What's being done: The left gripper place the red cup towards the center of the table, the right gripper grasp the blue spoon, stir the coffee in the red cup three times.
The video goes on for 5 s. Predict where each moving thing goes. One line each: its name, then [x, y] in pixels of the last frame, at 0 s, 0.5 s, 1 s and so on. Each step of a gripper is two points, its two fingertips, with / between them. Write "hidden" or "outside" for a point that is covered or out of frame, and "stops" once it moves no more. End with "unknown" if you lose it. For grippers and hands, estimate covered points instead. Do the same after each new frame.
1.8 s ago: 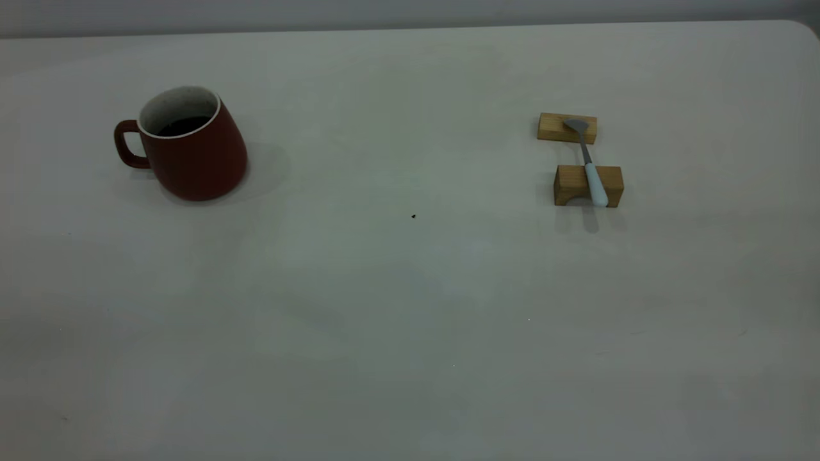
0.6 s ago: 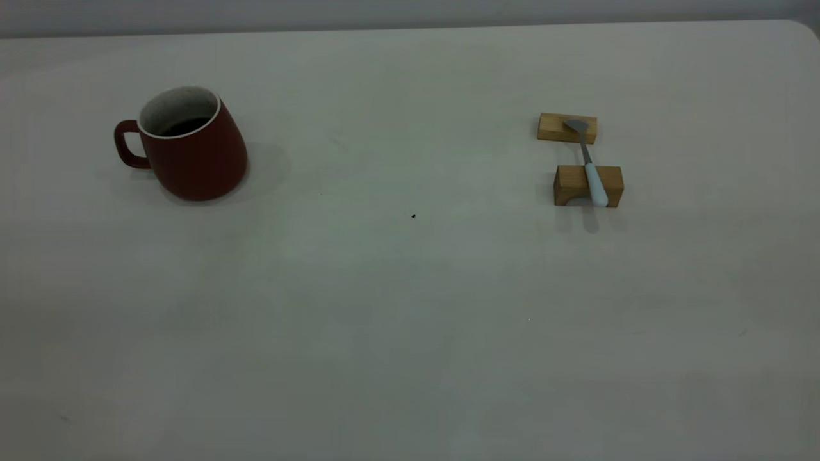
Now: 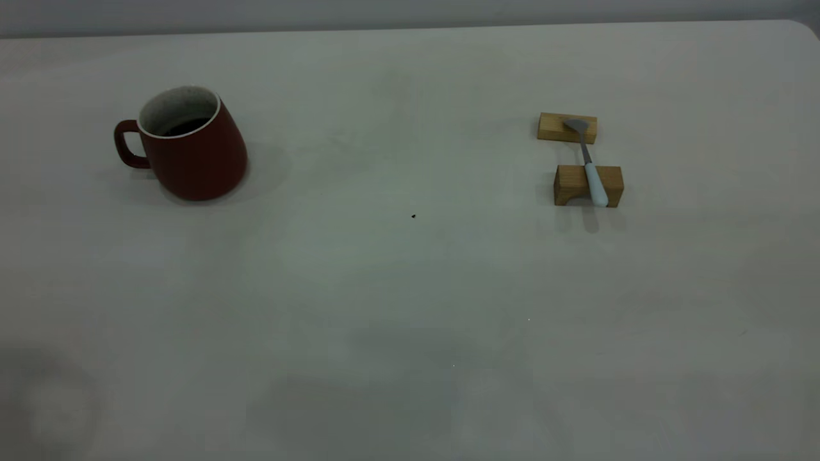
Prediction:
red cup: [188, 143] [188, 143] [188, 143] [188, 143] [236, 147] [320, 160] [359, 168] stops
robot's left gripper: outside outside [63, 63]/[70, 107] [129, 106]/[126, 150] [180, 113]/[173, 155] [284, 124]/[277, 169] [316, 131]/[314, 178] outside outside outside outside

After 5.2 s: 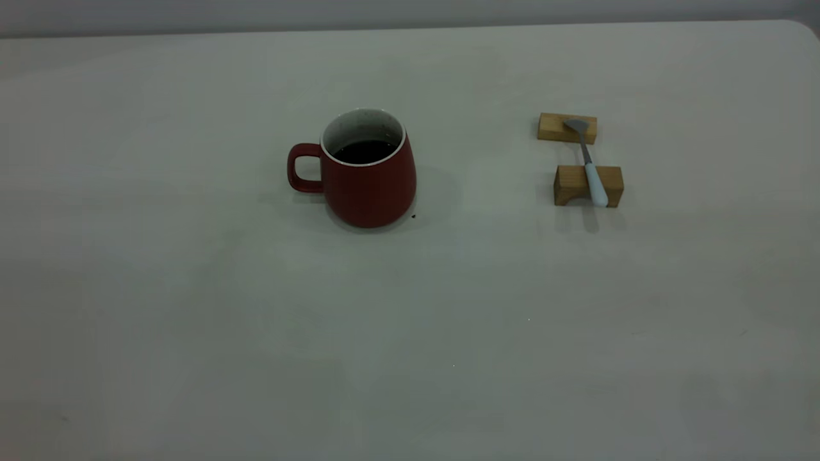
blue-handled spoon: [588, 161] [588, 161] [588, 161] [588, 161] [588, 161] [588, 161] [588, 161] [588, 161] [588, 161] [589, 157] [590, 143]
robot's right gripper: outside outside outside outside outside outside [753, 103]/outside [601, 171]/[668, 160] [565, 200]/[625, 189] [580, 207]/[630, 198] [603, 206]/[614, 204]

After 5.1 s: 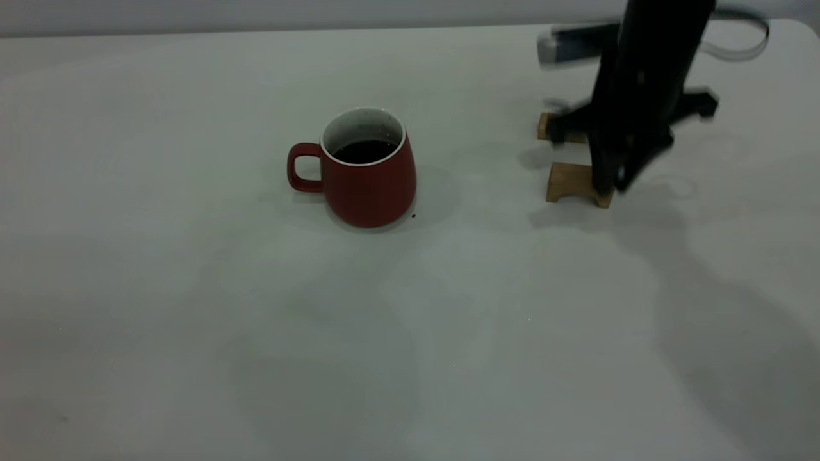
blue-handled spoon: [591, 141] [484, 4] [366, 3] [321, 28] [349, 68] [377, 108] [384, 132] [362, 136] [354, 145] [379, 141] [369, 137]
robot's right gripper: [603, 191]/[614, 188] [445, 11]/[457, 19] outside outside [317, 18]/[314, 26] [309, 40]/[307, 49] [321, 66]/[320, 74] [326, 74]/[326, 84] [290, 79]/[290, 90] [323, 87]/[321, 95] [299, 77]/[300, 89]

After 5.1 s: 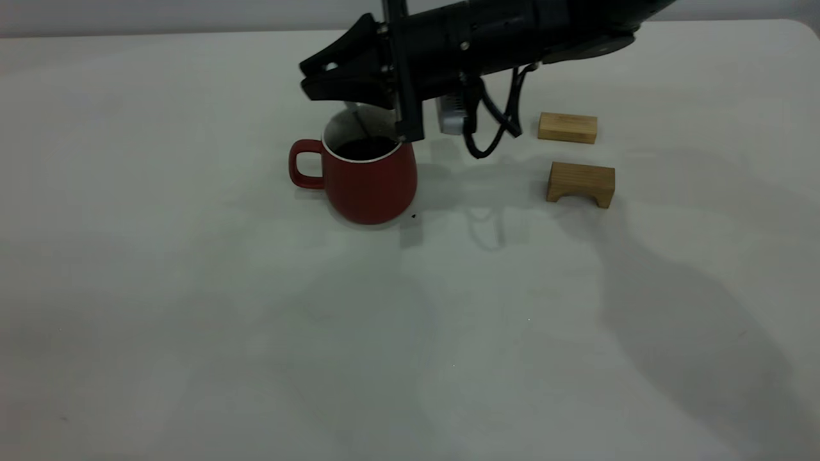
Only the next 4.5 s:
blue-handled spoon: [366, 136] [369, 138] [365, 144] [351, 155] stops
robot's right gripper: [311, 74]/[312, 86] [318, 79]/[318, 89] [317, 70]/[317, 86] [311, 52]/[318, 104] outside outside outside outside outside outside

